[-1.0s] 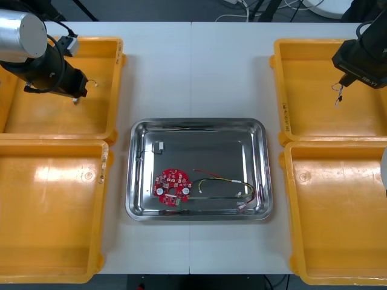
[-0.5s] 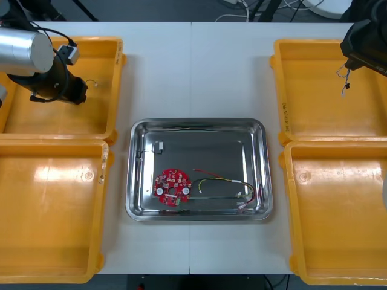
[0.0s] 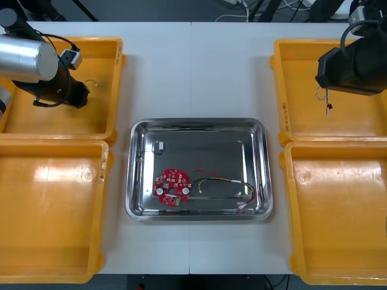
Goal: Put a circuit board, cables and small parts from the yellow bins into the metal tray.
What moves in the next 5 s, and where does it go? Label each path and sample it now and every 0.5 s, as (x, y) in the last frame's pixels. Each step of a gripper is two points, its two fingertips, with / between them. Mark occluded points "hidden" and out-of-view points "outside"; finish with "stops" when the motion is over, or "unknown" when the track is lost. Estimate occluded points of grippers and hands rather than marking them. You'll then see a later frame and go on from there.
blue and white twisted cable: (327, 89) (293, 102) (253, 128) (234, 149) (229, 151) (225, 149) stops
small white part with black wire: (81, 93) (84, 95) (84, 94) (86, 85) (92, 79) (96, 76) (100, 77) (104, 78) (112, 82) (134, 101) (160, 124)
left gripper: (85, 97)/(78, 105) (84, 100)/(81, 105) (85, 99)/(81, 103) (86, 88)/(82, 93) (91, 82)/(88, 87) (95, 79)/(92, 84) (100, 81)/(96, 85) (104, 82)/(101, 87) (113, 87)/(109, 91) (135, 107)/(130, 110) (160, 130)/(154, 132)
right gripper: (322, 83)/(324, 86) (290, 108)/(293, 110) (255, 136)/(258, 139) (237, 154)/(240, 157) (232, 155)/(235, 157) (228, 151)/(231, 155) (233, 147)/(239, 154) (239, 143)/(247, 153) (267, 121)/(278, 129) (304, 113)/(316, 121) (328, 109)/(339, 118)

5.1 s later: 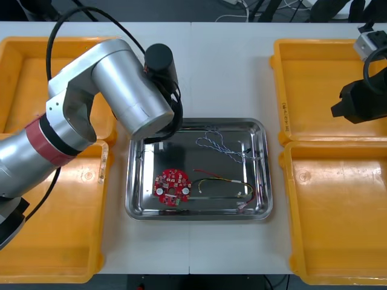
small white part with black wire: (165, 129) (177, 139) stops
left gripper: (164, 135)/(159, 137) (175, 146)/(170, 146) (177, 148)/(171, 148) (178, 148)/(170, 148) (178, 143)/(166, 145) (163, 122)/(153, 129) (121, 101)/(117, 113) (74, 101)/(73, 114) (47, 111)/(47, 123) (25, 118)/(27, 130) (16, 121)/(19, 133)
right gripper: (333, 109)/(343, 118) (356, 117)/(364, 127) (375, 122)/(383, 131) (382, 144)/(386, 153) (380, 147)/(386, 157) (380, 150)/(385, 160) (380, 145)/(385, 155) stops

